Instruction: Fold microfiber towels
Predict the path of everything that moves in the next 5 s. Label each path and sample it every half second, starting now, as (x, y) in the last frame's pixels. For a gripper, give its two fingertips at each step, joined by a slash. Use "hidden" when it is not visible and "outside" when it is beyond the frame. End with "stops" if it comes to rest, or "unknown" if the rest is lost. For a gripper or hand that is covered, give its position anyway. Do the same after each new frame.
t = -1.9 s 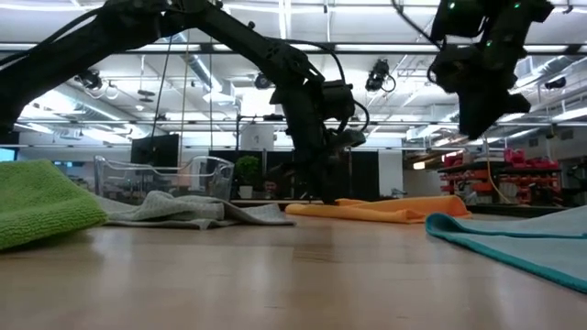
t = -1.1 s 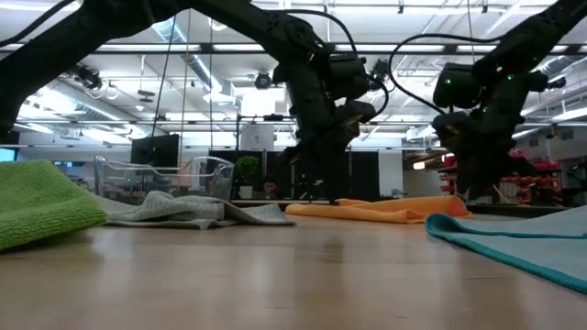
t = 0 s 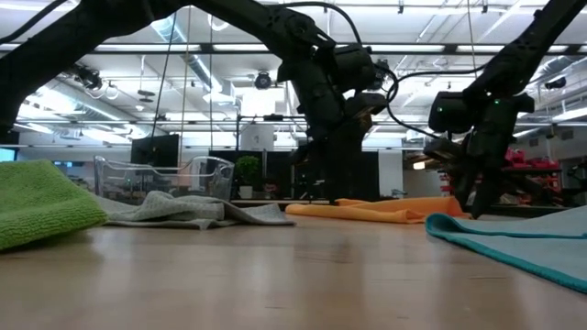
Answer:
robot's left gripper: (350, 187)/(360, 181) (348, 189)/(361, 182) (351, 187)/(360, 183) (349, 192)/(350, 192) (346, 204)/(347, 203) (362, 197)/(368, 194) (369, 210)/(383, 204) (362, 218)/(375, 213) (375, 213)/(395, 203) (381, 237)/(406, 219) (385, 232)/(401, 221)
robot's right gripper: (456, 215)/(471, 222) (453, 215)/(468, 221) (456, 218)/(458, 218) (447, 202)/(448, 202) (451, 191)/(451, 191) (455, 178)/(455, 178) (452, 177)/(452, 177) (452, 175)/(452, 175) (452, 175)/(452, 175) (452, 175)/(452, 175) (448, 173)/(448, 173)

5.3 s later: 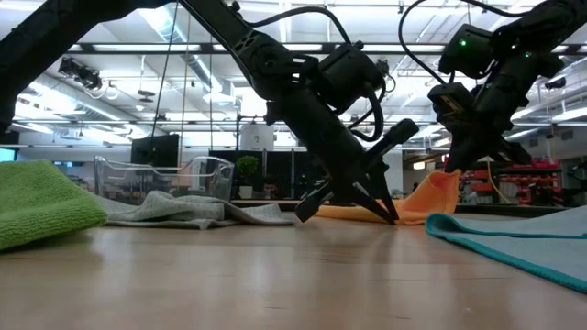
orange microfiber towel: (395, 204) (391, 198) (387, 191) (383, 189) (371, 189) (348, 190) (338, 192) (336, 192) (334, 198) (334, 207) (334, 207)
robot's left gripper: (392, 226)/(394, 225) (402, 201)/(403, 200) (395, 165)/(395, 165) (362, 163)/(362, 163) (348, 162)/(348, 162) (312, 165)/(312, 165) (299, 169)/(299, 169) (302, 165)/(305, 164) (294, 167)/(305, 163) (288, 174)/(302, 170) (274, 181)/(289, 176)
robot's right gripper: (448, 173)/(448, 173) (445, 169)/(445, 169) (448, 167)/(448, 167) (443, 153)/(443, 153) (408, 164)/(408, 164) (370, 158)/(370, 158) (365, 172)/(366, 173) (365, 172)/(371, 174) (359, 170)/(374, 174) (352, 144)/(366, 151) (363, 92)/(375, 101)

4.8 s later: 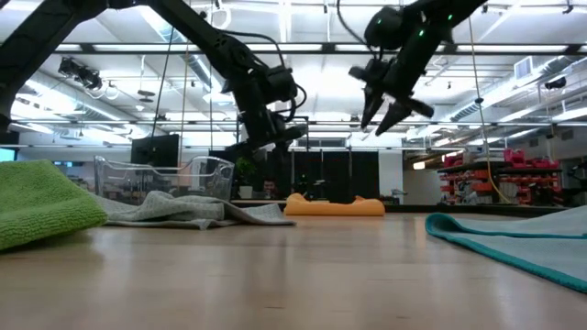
orange microfiber towel: (334, 207) (334, 207) (334, 207) (334, 207) (334, 207) (334, 207) (334, 207) (334, 207) (334, 208) (334, 208) (347, 207)
robot's left gripper: (272, 180)/(286, 177) (271, 188)/(289, 183) (283, 208)/(303, 199) (283, 209)/(303, 200) (283, 210)/(306, 200) (283, 211)/(306, 201) (282, 211)/(305, 202) (282, 212)/(305, 203) (280, 213)/(301, 205) (280, 214)/(302, 206) (311, 200)/(329, 187)
robot's right gripper: (362, 126)/(376, 132) (381, 47)/(390, 61) (404, 33)/(411, 49) (406, 37)/(413, 52) (404, 36)/(411, 51) (398, 30)/(405, 45) (398, 30)/(405, 45) (396, 27)/(402, 43) stops

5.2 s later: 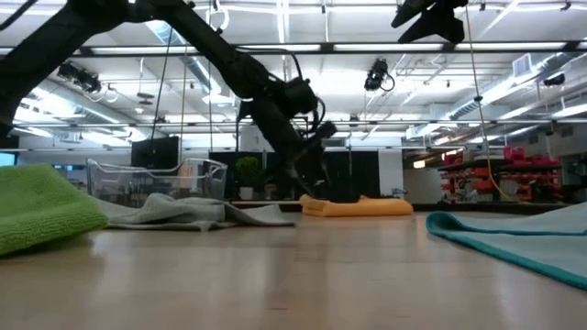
orange microfiber towel: (356, 207) (356, 207) (356, 207) (356, 207) (356, 207) (356, 207) (356, 207) (357, 207) (373, 208) (395, 210) (399, 210)
robot's left gripper: (313, 197)/(330, 186) (338, 183)/(352, 171) (345, 192)/(357, 181) (343, 198)/(353, 190) (334, 193)/(340, 189) (341, 151)/(344, 148) (335, 118)/(338, 116) (335, 88)/(338, 85) (324, 91)/(327, 88) (316, 99)/(318, 97) (296, 158)/(299, 157)
robot's right gripper: (394, 28)/(400, 43) (399, 32)/(405, 48) (407, 37)/(412, 52) (411, 30)/(415, 47) (411, 87)/(419, 100) (380, 157)/(388, 164) (362, 174)/(363, 174) (370, 202)/(371, 202) (404, 214)/(404, 214) (428, 203)/(428, 204) (402, 123)/(403, 123)

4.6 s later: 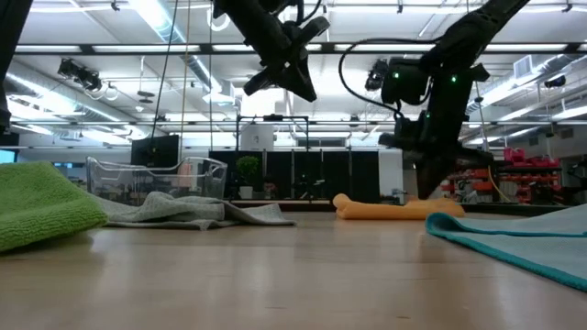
robot's left gripper: (313, 103)/(315, 102) (306, 167)/(309, 166) (316, 194)/(319, 193) (337, 180)/(339, 178) (345, 175)/(348, 174) (351, 173)/(353, 171) (346, 178)/(347, 177) (335, 192)/(346, 185) (323, 210)/(345, 197) (336, 220)/(358, 204) (355, 222)/(375, 204)
robot's right gripper: (421, 198)/(421, 198) (404, 101)/(405, 102) (435, 68)/(436, 69) (449, 76)/(449, 77) (449, 77)/(450, 79) (449, 77)/(450, 79) (463, 35)/(463, 37) outside outside/(487, 1) stops

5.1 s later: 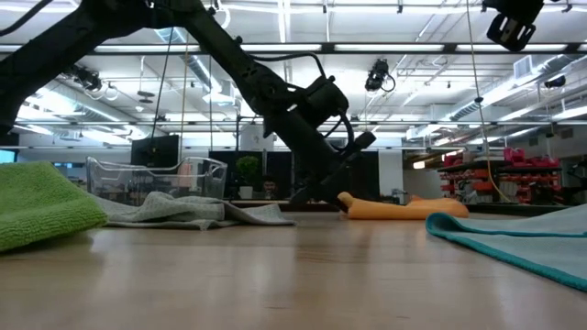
orange microfiber towel: (405, 209) (411, 207) (409, 197) (395, 175) (344, 148) (277, 137) (247, 141) (231, 147) (226, 121) (206, 128) (191, 151)
robot's left gripper: (357, 222)/(376, 204) (364, 215)/(374, 205) (388, 177)/(389, 176) (382, 142)/(383, 141) (344, 109)/(345, 109) (277, 99)/(278, 99) (243, 108)/(244, 108) (232, 119)/(233, 119) (226, 93)/(227, 93) (205, 100)/(206, 100) (161, 131)/(162, 131)
robot's right gripper: outside/(484, 5) outside/(481, 8) outside/(478, 13) (479, 2)/(473, 21) (473, 15)/(469, 29) (472, 18)/(468, 30) (471, 21)/(467, 33) (467, 27)/(464, 39) (468, 30)/(464, 41) (468, 30)/(465, 41) (463, 30)/(460, 41)

